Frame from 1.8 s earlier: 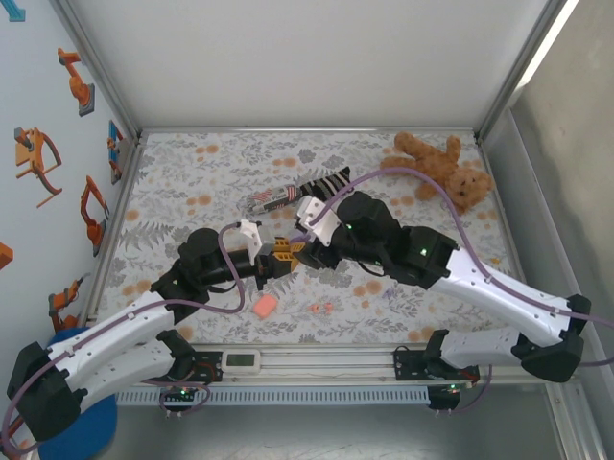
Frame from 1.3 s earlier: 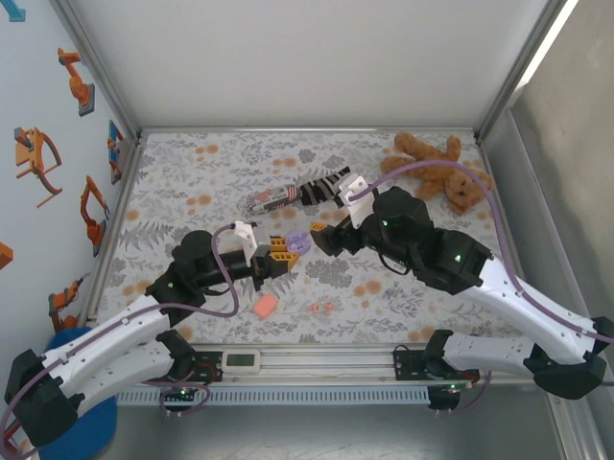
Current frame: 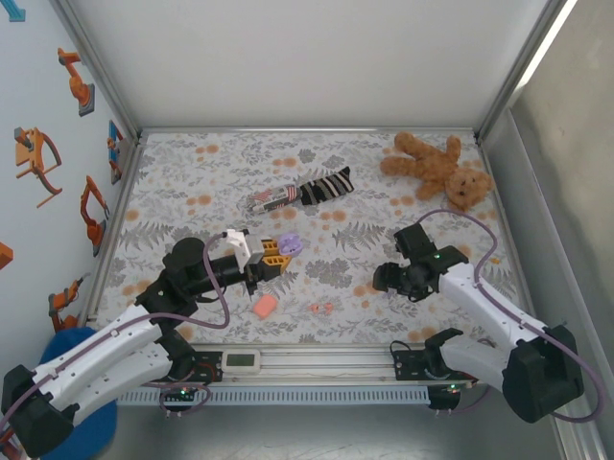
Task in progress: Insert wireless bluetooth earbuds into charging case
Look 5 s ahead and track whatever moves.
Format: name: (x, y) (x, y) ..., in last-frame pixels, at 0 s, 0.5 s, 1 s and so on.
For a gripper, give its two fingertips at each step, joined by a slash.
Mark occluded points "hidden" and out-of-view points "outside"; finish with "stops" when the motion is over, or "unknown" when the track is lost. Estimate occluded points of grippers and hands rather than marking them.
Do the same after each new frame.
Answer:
purple round charging case: (290, 245) (290, 247) (290, 247) (290, 247) (290, 247) (290, 247) (291, 247) (295, 242) (299, 235) (300, 231) (300, 229)
robot's left gripper: (288, 251)/(290, 257) (288, 253)/(290, 259) (288, 253)/(290, 259) (288, 253)/(290, 260) (288, 253)/(290, 260) (288, 254)/(290, 260) (289, 254)/(291, 260) (293, 249)/(296, 255) (297, 242)/(299, 248) (300, 237)/(303, 242) (300, 236)/(303, 241)
robot's right gripper: (379, 283)/(402, 288) (380, 285)/(396, 290) (382, 287)/(395, 292) (382, 288)/(393, 291) (385, 289)/(393, 292) (387, 290)/(393, 292) (387, 289)/(392, 290) (383, 261)/(389, 262) (367, 220)/(372, 219) (327, 214)/(332, 211) (304, 216)/(309, 212)

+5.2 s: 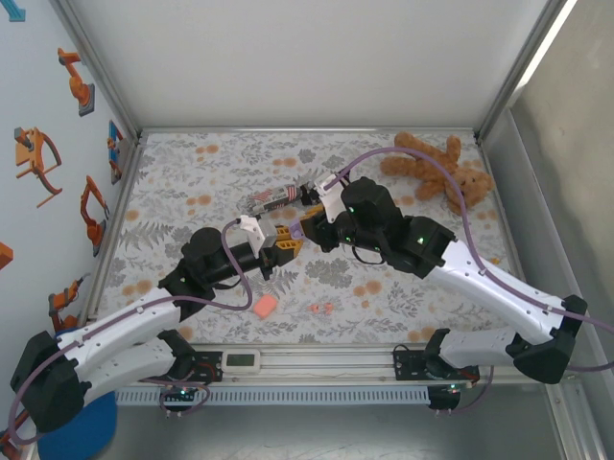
robot's right gripper: (302, 217)/(306, 214) (301, 218)/(306, 214) (300, 218)/(305, 215) (299, 220)/(304, 216) (297, 222)/(307, 214) (301, 213)/(323, 197) (303, 217)/(329, 202) (290, 228)/(310, 213) (283, 235)/(298, 221) (281, 238)/(295, 225) (282, 238)/(294, 225)

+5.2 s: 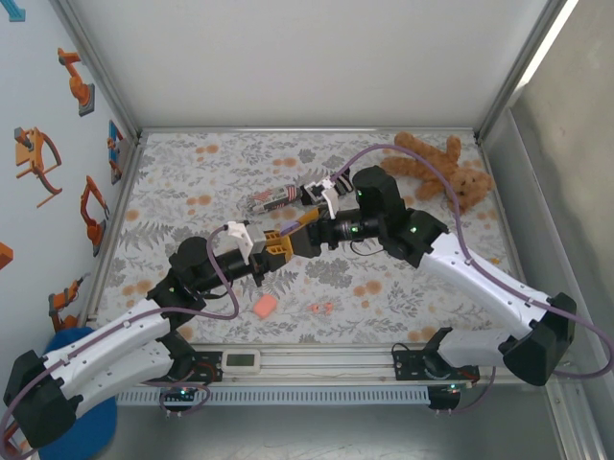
purple round charging case: (291, 232) (291, 233) (291, 236) (286, 240) (282, 249) (284, 256) (284, 258) (284, 258) (283, 257) (292, 242) (294, 243)
robot's left gripper: (291, 239)/(293, 245) (290, 239)/(293, 245) (289, 239)/(292, 245) (283, 243)/(285, 249) (277, 252)/(280, 257) (280, 259)/(282, 265) (281, 260)/(283, 266) (282, 260)/(284, 266) (281, 258)/(284, 267) (261, 241)/(277, 271) (220, 227)/(252, 250)
robot's right gripper: (282, 238)/(295, 225) (284, 239)/(295, 225) (286, 242)/(297, 224) (298, 246)/(310, 219) (300, 272)/(305, 236) (295, 270)/(296, 238) (290, 267)/(289, 245) (287, 263)/(286, 251) (287, 260)/(287, 253) (296, 241)/(298, 236) (297, 242)/(300, 240)

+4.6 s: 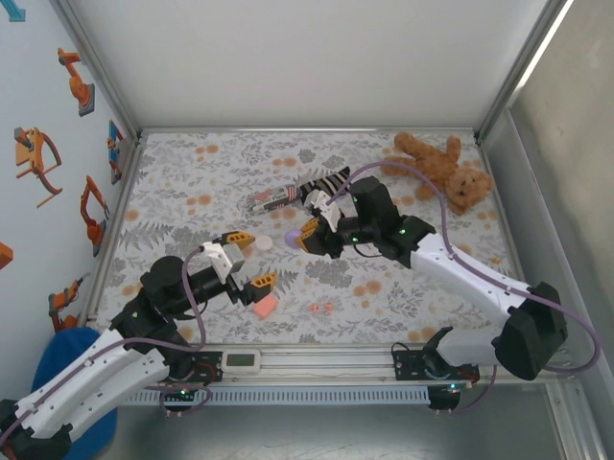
robot's left gripper: (254, 240)/(274, 271) (213, 227)/(247, 248) (195, 230)/(232, 246) (200, 230)/(237, 246) (202, 230)/(238, 246) (202, 233)/(238, 248) (205, 254)/(239, 260) (203, 267)/(235, 266) (201, 265)/(225, 254) (200, 258)/(210, 239) (201, 256)/(211, 238)
robot's right gripper: (298, 238)/(300, 233) (295, 241)/(299, 239) (288, 236)/(291, 236) (287, 235)/(291, 235) (287, 235)/(294, 235) (295, 235)/(303, 233) (301, 245)/(314, 231) (290, 280)/(294, 245) (279, 300)/(269, 266) (275, 310)/(262, 284) (272, 311)/(259, 289)

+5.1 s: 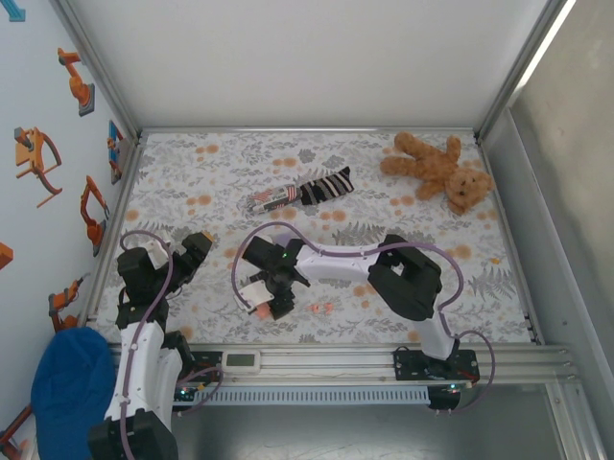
pink charging case: (265, 306) (265, 306) (265, 306) (276, 288) (300, 259) (316, 245) (319, 243) (318, 244) (315, 243) (307, 241) (300, 238)
robot's left gripper: (201, 256)/(211, 238) (201, 256)/(211, 238) (200, 255)/(210, 237) (202, 250)/(211, 235) (248, 243)/(256, 237) (293, 245)/(301, 243) (311, 248)/(319, 248) (316, 247)/(321, 247) (319, 248)/(321, 247) (318, 245)/(320, 245) (299, 240)/(301, 243)
robot's right gripper: (271, 311)/(259, 290) (271, 311)/(261, 294) (270, 310)/(262, 297) (276, 288)/(273, 274) (304, 256)/(308, 240) (317, 252)/(324, 236) (320, 249)/(327, 234) (320, 252)/(327, 237) (321, 251)/(328, 237) (319, 257)/(332, 230) (329, 258)/(353, 227)

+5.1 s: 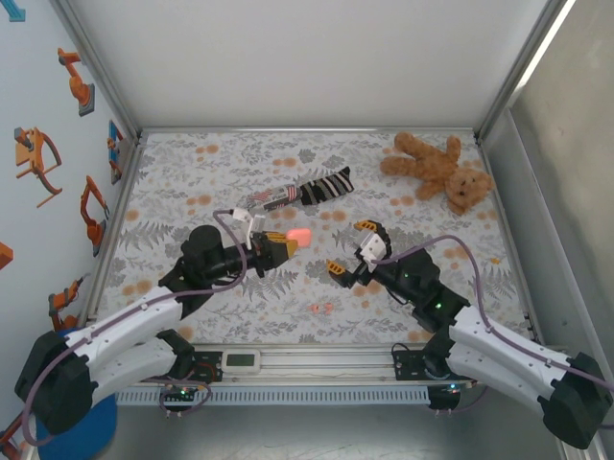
pink charging case: (298, 238) (284, 242) (277, 247) (276, 248) (276, 248) (274, 247) (267, 251) (259, 255) (255, 257) stops
robot's left gripper: (294, 241)/(297, 244) (278, 245)/(280, 251) (272, 250)/(274, 257) (271, 252)/(273, 259) (270, 251)/(273, 258) (269, 253)/(272, 260) (261, 257)/(264, 264) (255, 262)/(258, 268) (250, 263)/(253, 270) stops
robot's right gripper: (329, 257)/(355, 227) (313, 261)/(329, 226) (294, 255)/(303, 218) (286, 249)/(294, 214) (284, 243)/(292, 210) (283, 235)/(293, 202) (295, 229)/(311, 200) (312, 239)/(332, 226) (310, 277)/(333, 266) (302, 289)/(327, 275) (307, 299)/(331, 283)

